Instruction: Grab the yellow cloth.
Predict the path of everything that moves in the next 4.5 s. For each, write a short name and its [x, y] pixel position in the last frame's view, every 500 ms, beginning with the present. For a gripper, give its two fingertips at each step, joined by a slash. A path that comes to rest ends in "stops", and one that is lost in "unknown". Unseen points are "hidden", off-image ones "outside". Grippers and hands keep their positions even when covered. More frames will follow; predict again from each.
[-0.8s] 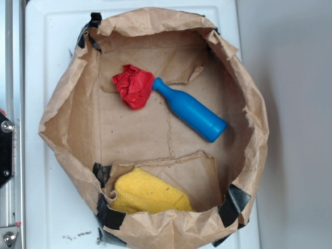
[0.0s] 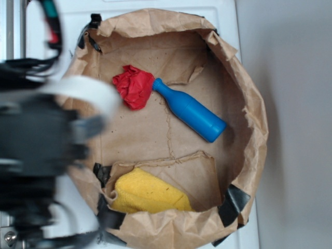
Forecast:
yellow cloth: [150, 195] [150, 195] [150, 195] [150, 195] [151, 197] [151, 200] [153, 202] [157, 202] hidden [192, 146]
black robot gripper: outside [153, 160]/[157, 109] [152, 174]/[156, 125] [151, 188]/[156, 140] [150, 200]/[155, 155] [149, 210]/[154, 171] [151, 213]/[155, 184] [156, 205]/[157, 193] [157, 207]/[158, 197] [182, 164]/[181, 153]

